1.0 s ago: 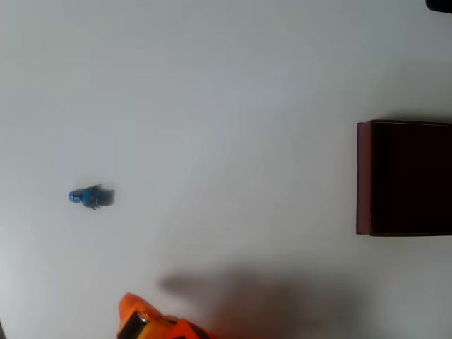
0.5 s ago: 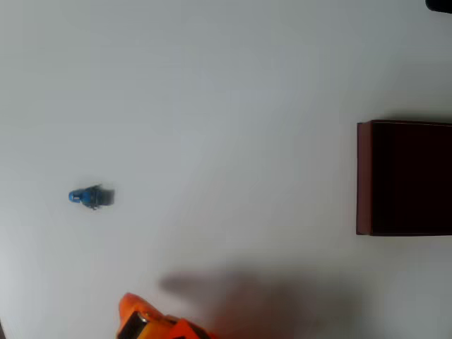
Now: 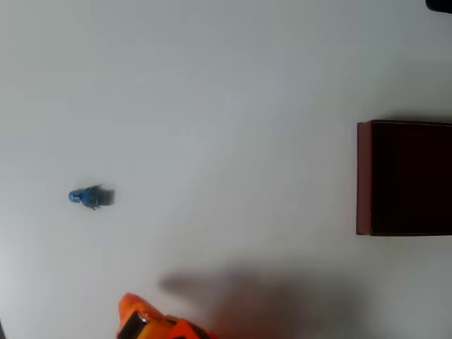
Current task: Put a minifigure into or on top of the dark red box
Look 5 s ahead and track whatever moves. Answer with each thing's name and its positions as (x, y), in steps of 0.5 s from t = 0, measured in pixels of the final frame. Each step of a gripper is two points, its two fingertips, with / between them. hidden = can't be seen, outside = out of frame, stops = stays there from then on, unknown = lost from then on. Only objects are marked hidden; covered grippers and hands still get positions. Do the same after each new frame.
gripper: (132, 297)/(132, 297) (138, 291)/(138, 291) (134, 280)/(132, 269) (118, 277)/(119, 257) (97, 247)/(95, 226) (95, 220)/(98, 198) (92, 211)/(95, 189) (99, 216)/(100, 194) (98, 211)/(99, 190) (98, 211)/(98, 195) (100, 213)/(100, 203)

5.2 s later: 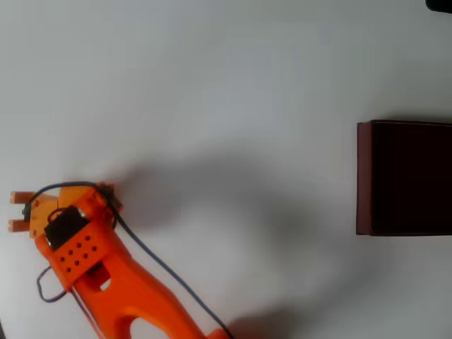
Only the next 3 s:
blue minifigure: hidden (205, 211) hidden hidden hidden (418, 186) (418, 186)
gripper: (100, 213)/(100, 205) (134, 219)/(135, 210) (335, 220)/(343, 216) (422, 203)/(437, 197) (346, 211)/(375, 190) (159, 268)/(158, 265) (145, 283)/(144, 282)

